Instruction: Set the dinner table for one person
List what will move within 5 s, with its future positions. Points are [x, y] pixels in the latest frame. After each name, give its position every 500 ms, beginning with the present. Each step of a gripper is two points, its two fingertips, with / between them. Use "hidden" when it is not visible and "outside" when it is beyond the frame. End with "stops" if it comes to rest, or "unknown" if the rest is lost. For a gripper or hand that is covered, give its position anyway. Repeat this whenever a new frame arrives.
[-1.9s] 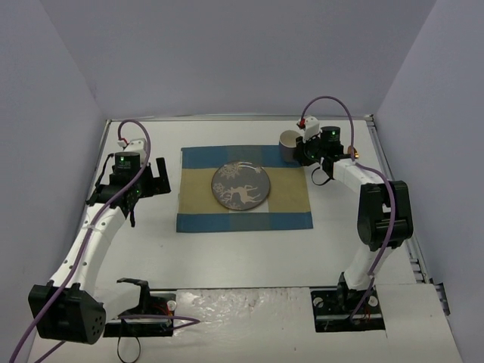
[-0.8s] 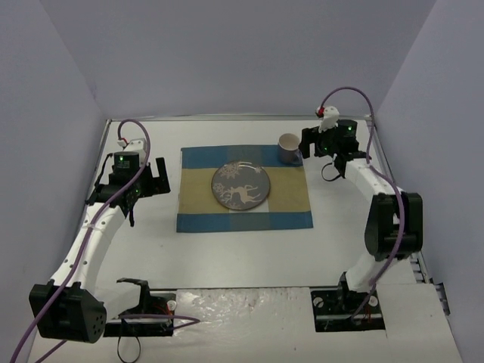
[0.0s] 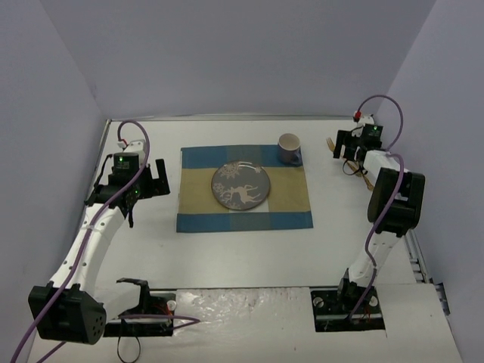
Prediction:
robot's right gripper: [336, 152]/[354, 154] [334, 155]/[349, 154] [336, 158]/[349, 157] [350, 157]/[363, 158] [357, 157]/[365, 158] [355, 166]/[361, 167] [359, 167]/[360, 167] [360, 167]/[360, 167] [353, 147]/[353, 147] [355, 165]/[361, 168] [361, 168]/[367, 173]

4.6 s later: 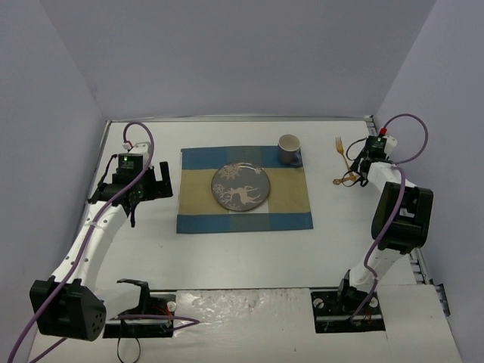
gold spoon: [358, 176] [359, 175] [359, 174] [361, 171] [332, 169] [295, 185] [288, 196] stops
robot's right gripper: [358, 168]/[364, 172] [362, 168]/[367, 172] [364, 173]/[365, 173] [365, 173]/[365, 173] [340, 149]/[340, 149] [289, 184]/[289, 184] [286, 193]/[286, 193] [289, 188]/[289, 188] stops

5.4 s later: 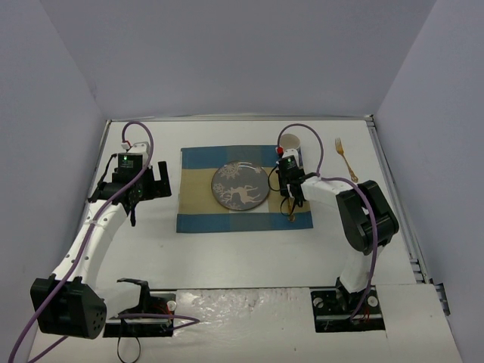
gold fork: [346, 160] [346, 160] [346, 160] [346, 160] [346, 160] [348, 161] [346, 161] [303, 169] [268, 179] [263, 181] [261, 181]
robot's left gripper: [141, 192]/[168, 189] [141, 192]/[168, 189] [141, 192]/[168, 189] [141, 192]/[168, 189] [143, 194]/[169, 191] [143, 194]/[169, 191] [144, 193]/[170, 190] [180, 180]/[204, 179] [224, 166]/[244, 166] [241, 162]/[254, 162] [248, 160]/[255, 161]
robot's right gripper: [288, 189]/[288, 189] [285, 190]/[294, 188] [332, 160]/[348, 163] [346, 161]/[360, 164] [344, 161]/[355, 162] [348, 161]/[348, 161] [345, 165]/[345, 165] [310, 156]/[310, 156] [269, 180]/[269, 180] [262, 182]/[262, 182] [260, 183]/[260, 183]

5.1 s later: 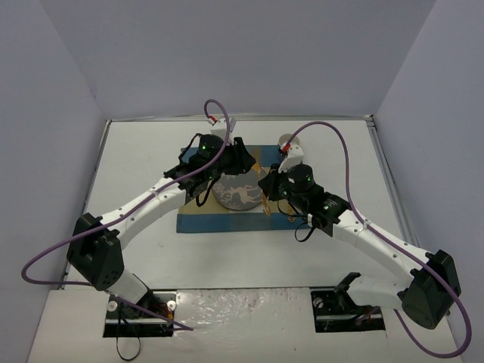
gold fork: [261, 181] [260, 182] [260, 183] [249, 191] [207, 191] [202, 194] [199, 191] [200, 194] stops
robot's left gripper: [249, 160]/[255, 160] [253, 160]/[255, 160] [255, 161]/[255, 161] [245, 168]/[245, 168] [205, 169]/[205, 169] [205, 174]/[205, 174] [201, 169]/[201, 169] [200, 171]/[200, 171] [198, 172]/[200, 173] [168, 159]/[189, 160] [107, 175]/[140, 171]
robot's right gripper: [260, 183]/[260, 183] [259, 184]/[259, 184] [258, 184]/[259, 184] [249, 189]/[268, 185] [271, 191]/[297, 186] [289, 194]/[317, 189] [295, 197]/[324, 191] [295, 197]/[324, 192] [295, 197]/[324, 192] [299, 195]/[329, 191] [342, 182]/[376, 187]

